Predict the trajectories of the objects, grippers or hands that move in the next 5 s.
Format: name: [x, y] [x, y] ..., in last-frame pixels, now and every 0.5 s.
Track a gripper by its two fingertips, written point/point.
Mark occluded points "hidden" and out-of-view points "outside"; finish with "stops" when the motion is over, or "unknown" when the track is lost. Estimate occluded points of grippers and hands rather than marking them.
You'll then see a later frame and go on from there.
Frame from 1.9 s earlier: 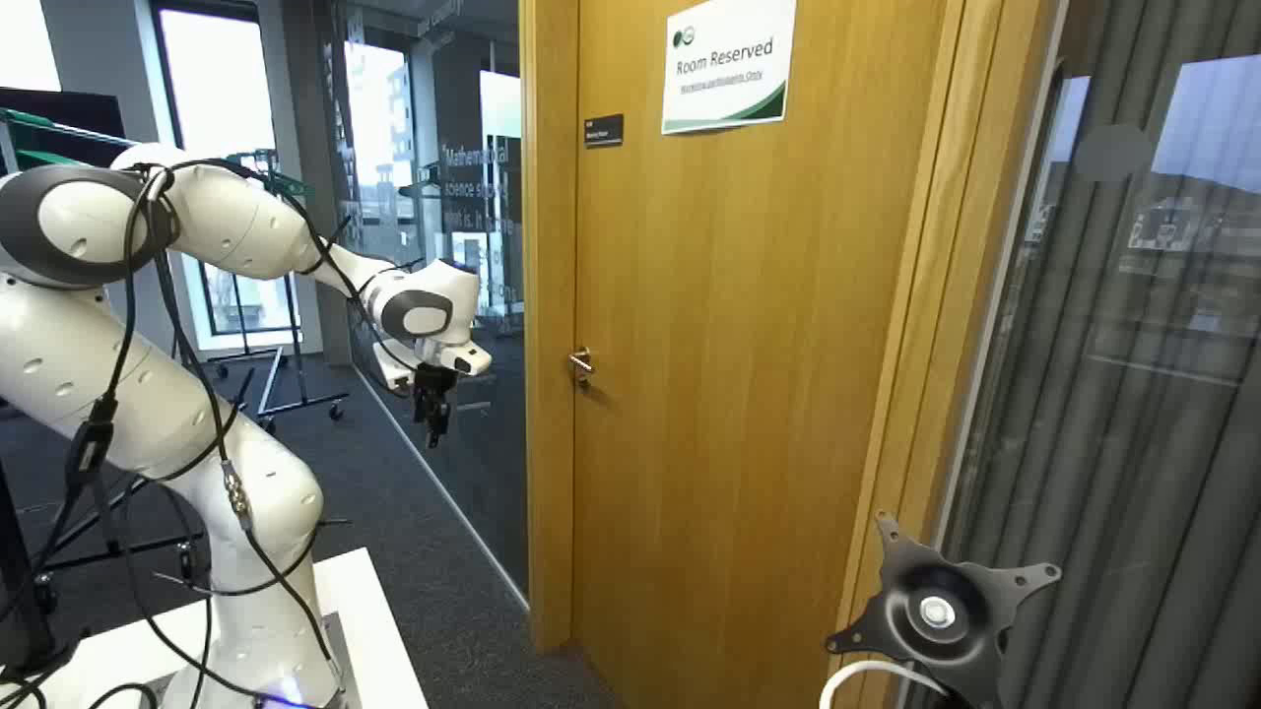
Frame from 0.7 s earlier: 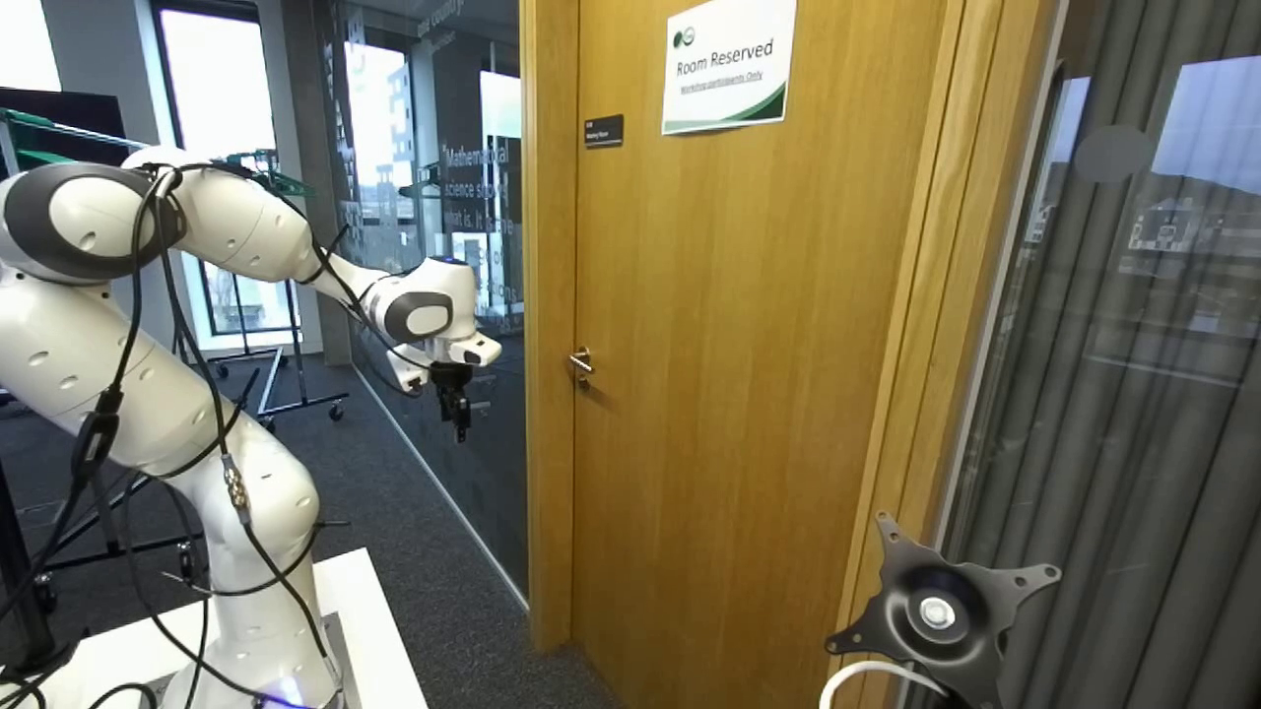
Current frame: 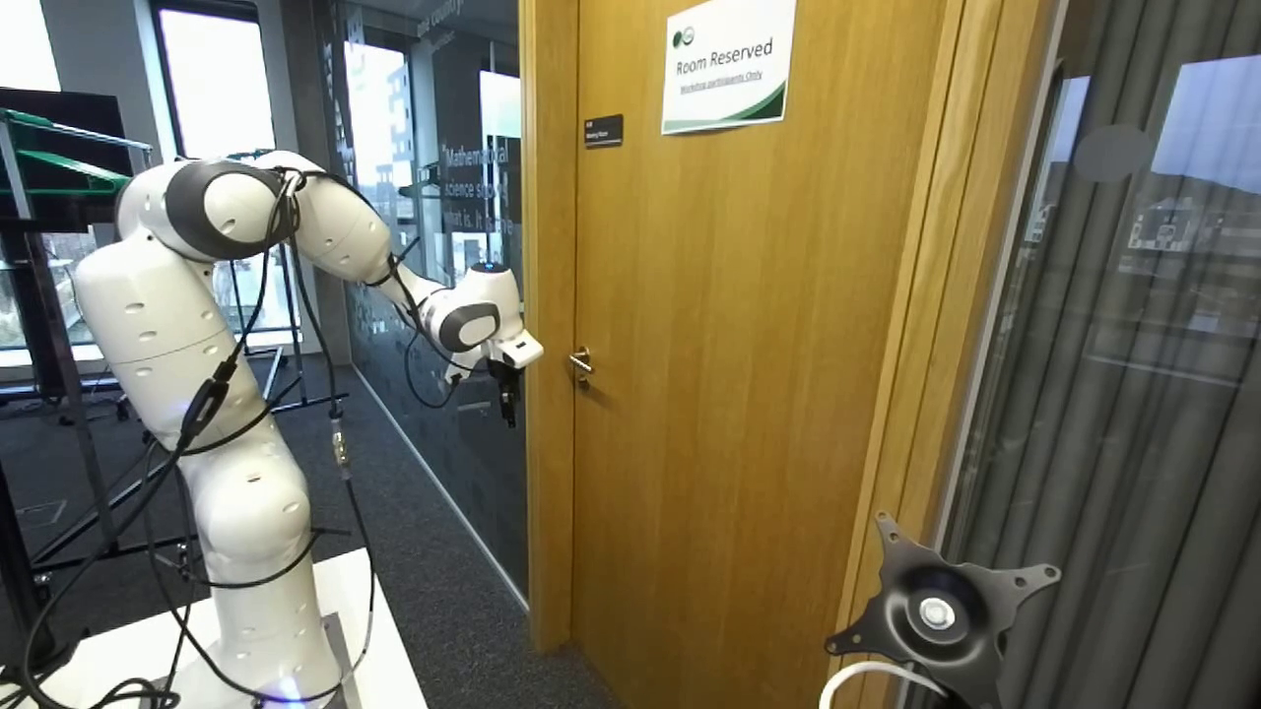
gripper: [515, 425]/[519, 400] [514, 428]/[518, 402] [544, 407]/[553, 377] [573, 394]/[589, 362] [580, 390]/[600, 360] [578, 389]/[598, 359] [576, 371]/[592, 341] [598, 361]/[611, 331] stops

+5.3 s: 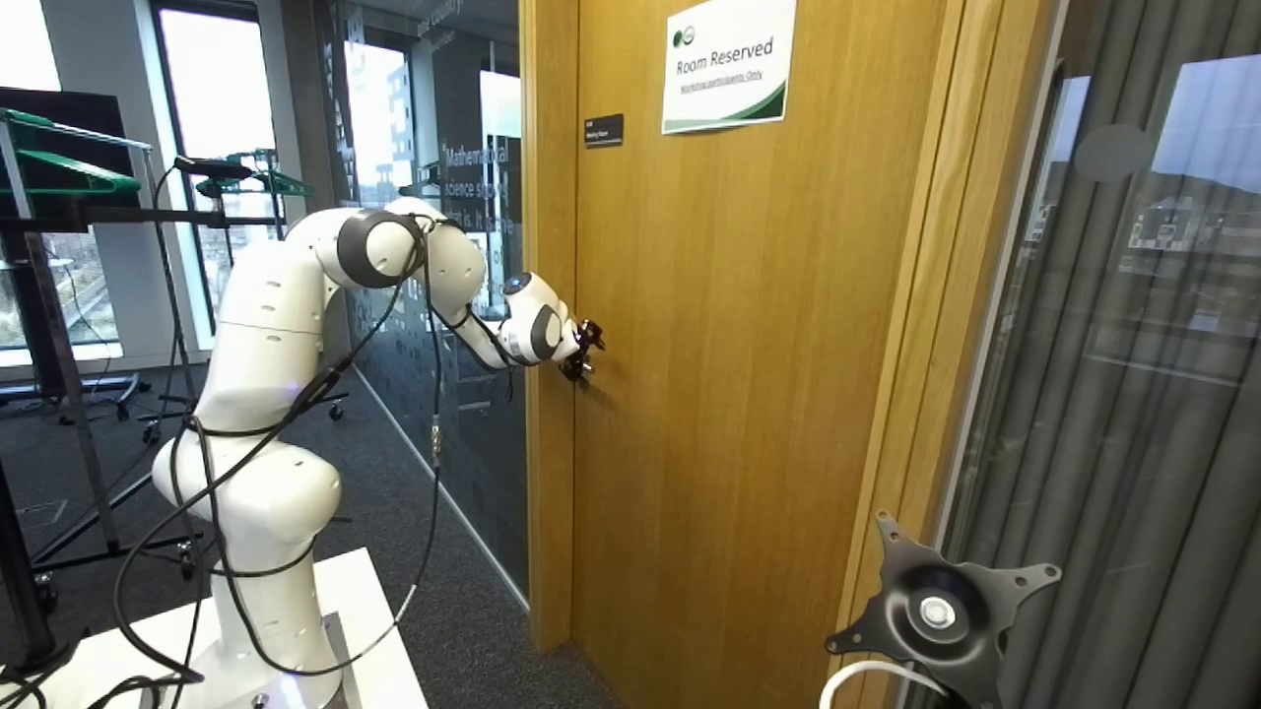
gripper: [588, 377]/[602, 348] [583, 380]/[597, 351] [596, 391]/[612, 363] [596, 389]/[612, 361] [591, 376]/[606, 350] [590, 375]/[596, 365] [591, 374]/[593, 372] stops

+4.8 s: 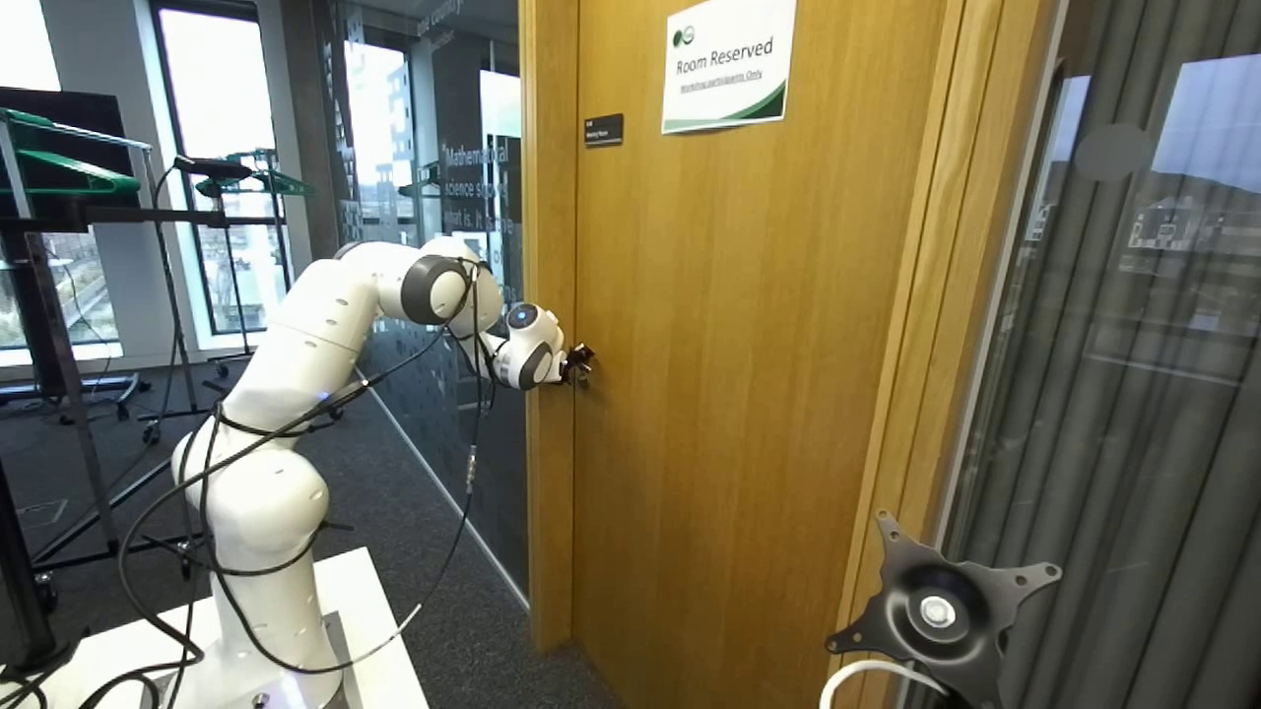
gripper: [573, 380]/[584, 369] [569, 383]/[588, 364] [573, 388]/[593, 363] [580, 386]/[597, 359] [581, 374]/[597, 347] [582, 371]/[598, 344] [580, 371]/[596, 346] [586, 374]/[596, 360] [591, 370]/[593, 367] stops

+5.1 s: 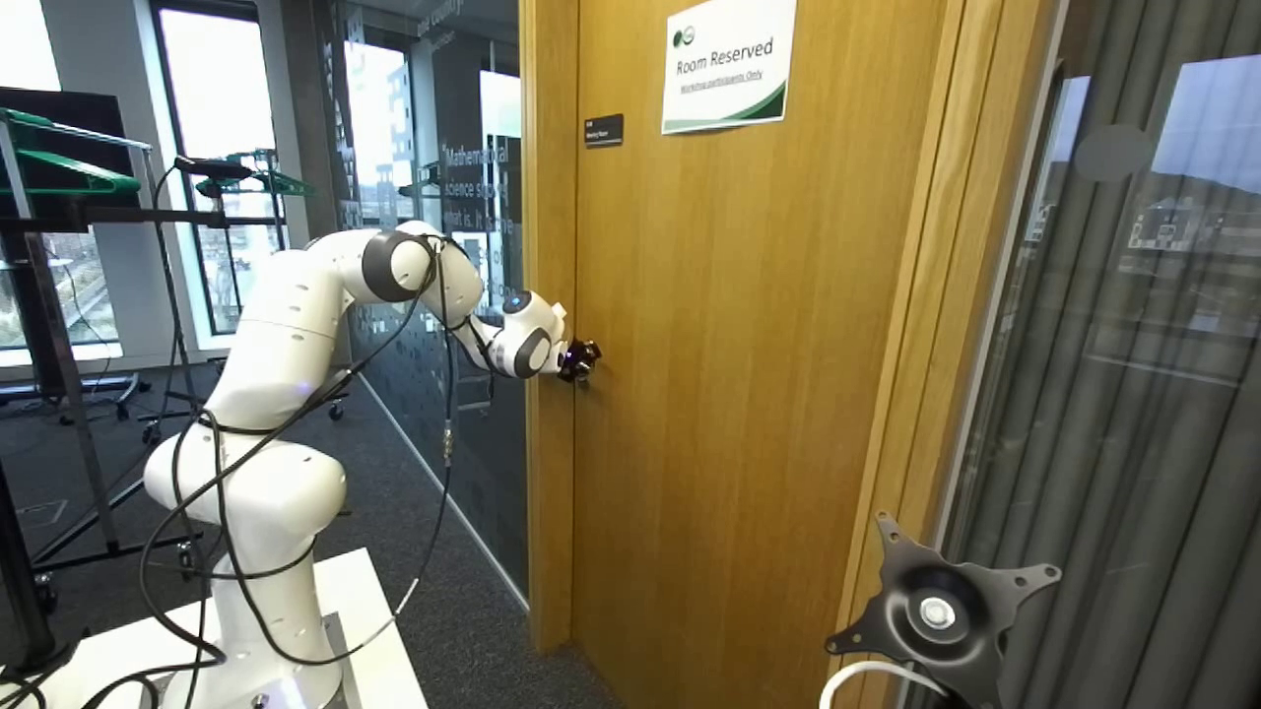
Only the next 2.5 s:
gripper: [590, 372]/[592, 370] [589, 373]/[591, 371] [588, 376]/[591, 375] [584, 380]/[591, 375] [566, 380]/[587, 362] [541, 365]/[567, 346]

